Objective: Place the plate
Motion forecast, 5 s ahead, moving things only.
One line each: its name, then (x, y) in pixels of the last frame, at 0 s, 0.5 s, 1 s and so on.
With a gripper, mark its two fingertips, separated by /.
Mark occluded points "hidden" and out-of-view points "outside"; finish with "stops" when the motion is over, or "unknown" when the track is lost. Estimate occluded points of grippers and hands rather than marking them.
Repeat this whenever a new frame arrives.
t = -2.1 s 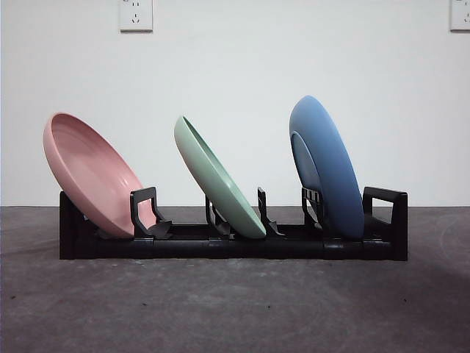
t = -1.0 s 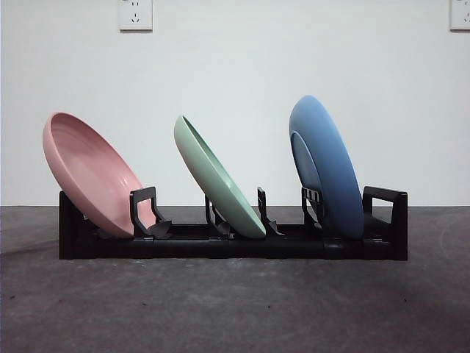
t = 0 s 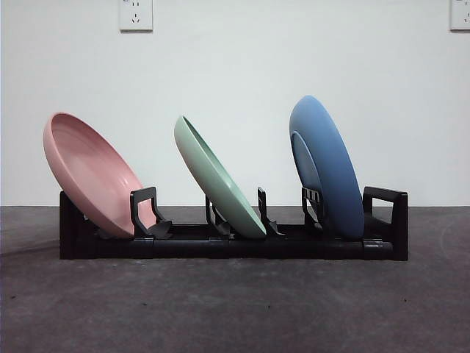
blue plate: (327, 167) (327, 167) (327, 167) (325, 165) (334, 16) (333, 44) (261, 212) (234, 278) (225, 297) stops
left gripper: outside outside outside outside outside outside outside outside outside (9, 64)/(39, 54) (28, 116)/(71, 117)
right gripper: outside (415, 0)/(441, 21) (298, 72)/(325, 95) (297, 103)/(307, 103) outside outside (228, 218)/(238, 209) (198, 317)/(213, 301) (193, 203)/(226, 192) (213, 0)/(264, 3) outside

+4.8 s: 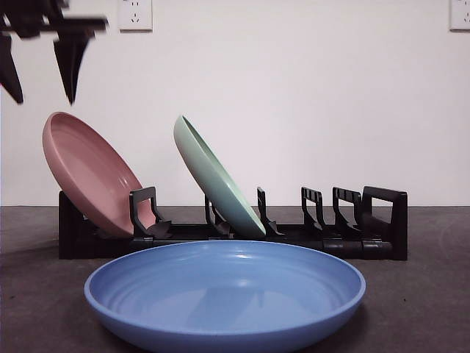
pink plate: (99, 175) (99, 175) (96, 169) (93, 60) (82, 9) (72, 96) (94, 174) (146, 223) (189, 260) (211, 273) (220, 283)
left gripper: (21, 103)/(72, 104) (38, 131)/(70, 134) (49, 116)/(60, 122) (31, 15)/(42, 23) outside outside outside (43, 231)/(62, 224) (65, 245)/(83, 240) (70, 212)/(97, 204) (22, 86)/(80, 53)

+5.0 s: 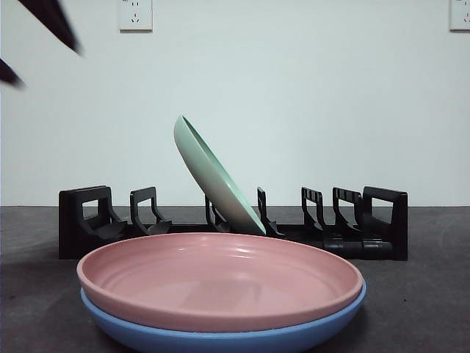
green plate: (219, 178) (219, 178) (219, 178) (219, 178) (224, 155) (248, 66) (266, 13) (254, 85) (231, 199) (223, 271) (223, 271)
right gripper: outside (226, 2)/(258, 32) (157, 93)/(183, 111) (173, 122)/(188, 126) (175, 124)/(184, 123) outside outside outside (160, 176)/(176, 169) (147, 275)/(169, 264) (94, 13)/(162, 35)

